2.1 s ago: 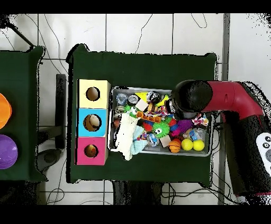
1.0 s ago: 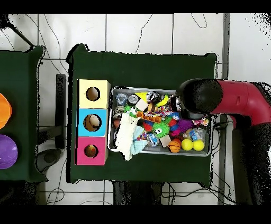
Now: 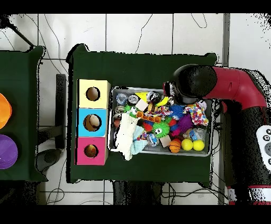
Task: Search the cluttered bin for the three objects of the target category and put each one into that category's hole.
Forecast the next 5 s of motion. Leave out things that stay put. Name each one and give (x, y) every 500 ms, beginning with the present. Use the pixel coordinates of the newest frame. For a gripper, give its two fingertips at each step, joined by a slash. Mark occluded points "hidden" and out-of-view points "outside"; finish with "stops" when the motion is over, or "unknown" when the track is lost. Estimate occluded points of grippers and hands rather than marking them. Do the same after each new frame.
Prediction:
gripper: (172, 91)/(181, 89) (171, 92)/(181, 92) (165, 95)/(173, 94) (159, 93)/(167, 92) (157, 95)/(166, 94) (163, 98)/(171, 97) (169, 101)/(177, 100) (168, 102)/(176, 102) (166, 103)/(175, 102) (165, 103)/(173, 103) (165, 105)/(173, 105)

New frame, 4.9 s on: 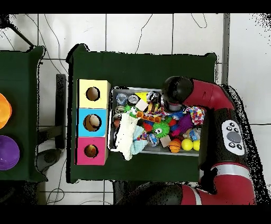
polka-dot cloth: (160, 112) (159, 115) (158, 118) (158, 119) stops
gripper: (165, 105)/(173, 105) (165, 112)/(173, 112) (162, 121)/(170, 121) (165, 120)/(165, 120) (166, 123)/(166, 123) (171, 126)/(171, 126) (170, 124)/(179, 125) (172, 123)/(180, 124) (171, 121)/(180, 122) (169, 121)/(177, 122) (169, 118)/(177, 119)

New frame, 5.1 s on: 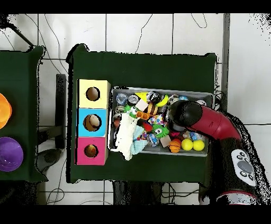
polka-dot cloth: (158, 120) (158, 120) (158, 121) (158, 121) (158, 121) (159, 121) (158, 121) (157, 121) hidden hidden (148, 122)
purple bowl: (6, 154) (6, 155) (6, 157) (7, 158) (8, 158) (8, 157) (6, 155) (1, 151) hidden hidden hidden
gripper: (169, 118)/(177, 119) (166, 116)/(174, 118) (160, 118)/(168, 120) (159, 119)/(166, 121) (159, 117)/(167, 119) (163, 118)/(163, 118) (163, 118)/(163, 118) (163, 117)/(163, 117) (164, 116)/(164, 116) (162, 117)/(162, 117) (155, 116)/(155, 116)

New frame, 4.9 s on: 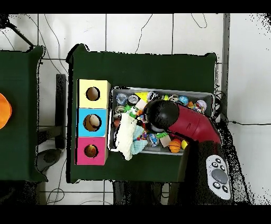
polka-dot cloth: (148, 122) hidden hidden (133, 127) (134, 128) (142, 127) (144, 126) stops
gripper: (156, 116)/(156, 116) (147, 115)/(147, 115) (140, 121)/(140, 121) (138, 125)/(138, 125) (138, 125)/(138, 125) (143, 123)/(150, 125) (147, 123)/(155, 126) (158, 121)/(166, 124) (168, 118)/(176, 121) (176, 111)/(184, 114) (181, 105)/(189, 108)

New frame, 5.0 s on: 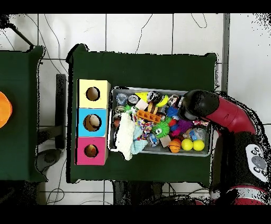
gripper: (181, 105)/(189, 107) (179, 104)/(187, 107) (174, 105)/(182, 108) (173, 105)/(181, 108) (172, 105)/(179, 107) (167, 108)/(174, 110) (166, 108)/(174, 110) (166, 108)/(173, 110) (164, 107)/(172, 109) (159, 108)/(166, 110) (158, 109)/(165, 110)

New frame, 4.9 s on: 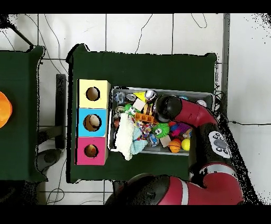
gripper: (158, 109)/(165, 110) (157, 110)/(165, 112) (155, 114)/(162, 116) (155, 114)/(163, 116) (169, 114)/(177, 117) (181, 110)/(188, 114) (186, 109)/(193, 112) (183, 110)/(190, 113) (180, 112)/(188, 115) (180, 112)/(188, 115) (184, 113)/(184, 113)

